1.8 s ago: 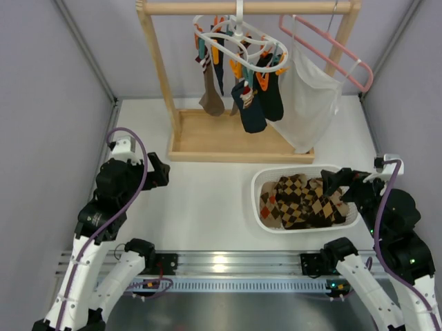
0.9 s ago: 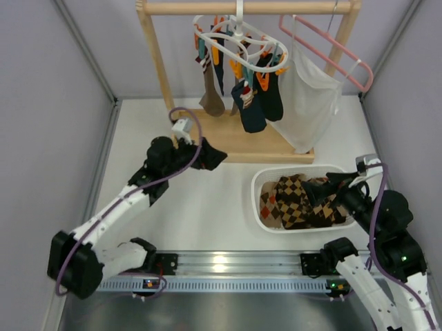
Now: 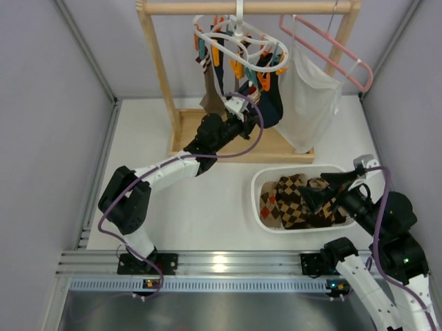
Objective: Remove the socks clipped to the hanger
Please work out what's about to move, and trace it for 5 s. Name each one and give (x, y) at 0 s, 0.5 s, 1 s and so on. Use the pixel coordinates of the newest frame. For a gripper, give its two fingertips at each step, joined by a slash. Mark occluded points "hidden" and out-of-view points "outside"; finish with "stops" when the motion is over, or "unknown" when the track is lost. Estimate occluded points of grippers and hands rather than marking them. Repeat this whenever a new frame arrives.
navy Santa sock: (251, 105) (267, 113) (283, 112) hidden hidden (303, 108) (302, 111) (297, 139) (290, 163) (285, 175) (282, 191)
brown sock with striped cuff: (210, 88) (208, 93) (211, 93) (211, 101) stops
navy Santa sock: (218, 60) (212, 62) (212, 65) (204, 71) (212, 69) (206, 72) (208, 71) (209, 71) stops
brown sock with striped cuff: (238, 79) (233, 81) stops
black sock: (270, 91) (269, 90) (270, 89) hidden (276, 79) (275, 80) stops
robot's left gripper: (260, 116)/(261, 117) (275, 134)/(275, 134) (292, 130)/(292, 130) (306, 125)/(306, 125) (309, 126)/(309, 126) (310, 127)/(310, 127) (310, 129)/(310, 129) (312, 136)/(312, 136) (296, 151)/(296, 151) (278, 165)/(278, 165) (279, 189)/(279, 189)
robot's right gripper: (299, 185)/(321, 173) (310, 149)/(336, 140) (299, 85)/(327, 81) (258, 88)/(287, 78) (264, 77)/(285, 68) (263, 71)/(281, 63) (267, 73)/(279, 67) (272, 66)/(278, 63) (265, 74)/(282, 67) (264, 98)/(298, 85) (286, 132)/(319, 120)

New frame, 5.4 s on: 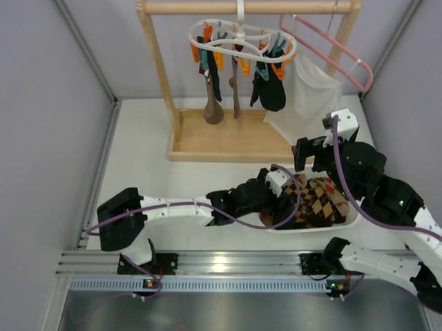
brown sock with striped cuff: (212, 99) (213, 101) (212, 99) (215, 99) (216, 96) (230, 110) (247, 119) (272, 131) (277, 132) stops
navy Santa sock: (212, 70) (211, 70) (212, 70) (211, 70) (210, 70) (207, 75) (211, 86) (215, 109) (221, 113) (224, 110) (220, 112)
brown sock with striped cuff: (235, 83) (232, 83) (234, 83) (231, 83) (233, 83) (232, 81) (235, 87) (221, 97) (224, 100) (226, 92) (224, 96)
black sock: (273, 83) (273, 83) (273, 83) (273, 83) (272, 83) (272, 79) (272, 71) (236, 66) stops
black sock: (260, 78) (260, 78) (260, 78) (260, 78) (260, 79) (259, 75) (259, 69) (230, 57) (223, 56) (233, 57) (226, 57)
robot's left gripper: (277, 190)/(294, 209) (235, 168)/(260, 178) (193, 135)/(215, 137) (205, 107)/(223, 113) (219, 103)/(219, 103) (243, 130)/(243, 130) (261, 146)/(261, 146) (280, 148)/(280, 148) stops
robot's right gripper: (293, 146)/(325, 137) (300, 158)/(331, 152) (288, 173)/(314, 161) (284, 182)/(306, 164) (281, 182)/(302, 163) (288, 168)/(311, 151) (274, 116)/(302, 101) (245, 90)/(273, 74) (243, 93)/(266, 78) (250, 89)/(271, 75) (249, 87)/(264, 77)

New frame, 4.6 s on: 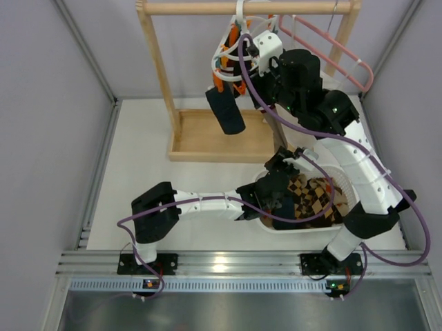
brown sock with striped cuff: (277, 132) (276, 132) (273, 153) (268, 166) (276, 182) (298, 194) (302, 191) stops
navy Santa sock: (226, 109) (218, 114) (216, 110) (218, 109) (216, 110) (220, 109) (217, 110) (219, 110) (221, 110) (221, 110) (227, 116)
brown sock with striped cuff: (227, 90) (223, 99) (230, 99) (225, 94) (226, 98) (226, 99) (226, 98) (226, 98) (226, 99) (226, 99) hidden
black sock: (236, 57) (222, 57) (232, 58) (236, 59) stops
robot's left gripper: (283, 147)/(283, 147) (284, 148)/(284, 148) (283, 151)/(283, 151) (275, 155)/(275, 155) (282, 175)/(282, 175) (312, 193)/(312, 193) (293, 179)/(311, 199) (221, 156)/(245, 165) (199, 124)/(218, 131) (221, 109)/(227, 115) (227, 117)/(227, 117)
robot's right gripper: (250, 88)/(269, 76) (249, 86)/(263, 76) (252, 78)/(258, 74) (245, 91)/(265, 78) (289, 122)/(318, 109) (313, 139)/(344, 127) (304, 144)/(335, 136) (290, 157)/(318, 146) (280, 164)/(305, 148) (276, 172)/(298, 152) (275, 169)/(296, 150)

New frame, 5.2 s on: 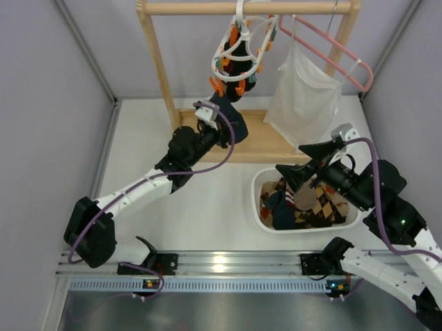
navy Santa sock: (231, 119) (255, 122) (263, 124) (267, 131) (267, 131) (267, 131) (266, 135) (262, 148) (254, 154) (294, 181) (315, 191)
black sock: (238, 70) (213, 77) (216, 70) (211, 81) (217, 80) (214, 81) (218, 77) (215, 78) (220, 76) stops
black sock: (235, 59) (203, 66) (206, 64) (199, 67) (202, 66) (200, 67) (203, 66) (204, 66) (210, 63) stops
robot's left gripper: (236, 122)/(236, 122) (257, 131)/(257, 131) (262, 130)/(262, 130) (263, 130)/(263, 130) (265, 130)/(265, 130) (265, 130)/(265, 130) (265, 131)/(265, 131) (260, 142)/(260, 142) (259, 154)/(259, 154) (299, 177)/(300, 177) (319, 188)/(331, 202)
robot's right gripper: (277, 163)/(299, 146) (282, 110)/(309, 97) (245, 83)/(271, 71) (245, 91)/(266, 80) (249, 87)/(268, 78) (246, 93)/(262, 86) (250, 86)/(259, 82) (242, 90)/(257, 84) (261, 104)/(294, 90) (316, 134)/(350, 123) (323, 141)/(358, 133)

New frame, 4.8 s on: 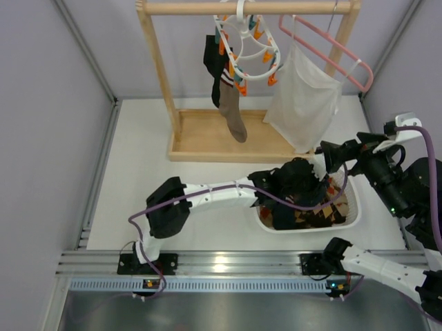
brown sock with striped cuff: (231, 105) (231, 105) (231, 105) (231, 105) (231, 104) (231, 102) (244, 112) (275, 115) (279, 121) (281, 123) (278, 120)
black sock: (220, 74) (220, 74) (220, 74) (220, 74) (220, 74) (220, 74) (224, 78) (231, 91) stops
black sock: (212, 63) (212, 63) (212, 63) (212, 63) (212, 63) (212, 63) (212, 66) (211, 83) stops
robot's left gripper: (321, 186)/(325, 190) (289, 179)/(310, 197) (213, 155)/(238, 158) (220, 134)/(245, 135) (230, 119)/(255, 120) (233, 118)/(233, 118) (250, 135)/(250, 135) (284, 141)/(284, 141) (294, 139)/(294, 139) (292, 140)/(292, 140) (284, 142)/(284, 142)
robot's right gripper: (323, 140)/(357, 132) (323, 143)/(358, 137) (308, 148)/(340, 140) (293, 151)/(322, 141) (294, 152)/(323, 141) (293, 156)/(321, 144) (295, 157)/(321, 143) (312, 137)/(340, 123) (258, 112)/(289, 100) (248, 94)/(278, 82) (266, 106)/(289, 96)

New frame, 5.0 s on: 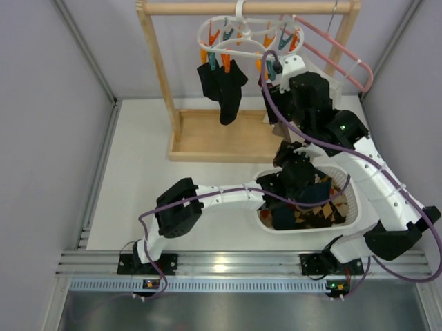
brown sock with striped cuff: (278, 120) (278, 119) (278, 118) (278, 124) (278, 128) (278, 128) (277, 130) (278, 143) (294, 170) (298, 187) (297, 191)
robot's left gripper: (284, 142)/(284, 142) (283, 143)/(283, 143) (260, 148)/(284, 158) (228, 137)/(251, 147) (241, 88)/(258, 93) (250, 77)/(265, 78) (255, 63)/(265, 64) (259, 62)/(262, 62) (242, 90)/(258, 91) (209, 121)/(227, 122) (177, 148)/(199, 147)
robot's right gripper: (269, 106)/(292, 97) (271, 116)/(278, 112) (273, 117)/(274, 117) (272, 122)/(272, 121) (271, 124)/(272, 123) (269, 125)/(269, 125) (267, 126)/(267, 125) (266, 131)/(266, 130) (289, 155)/(290, 154) (299, 175)/(299, 175) (295, 193)/(299, 195)

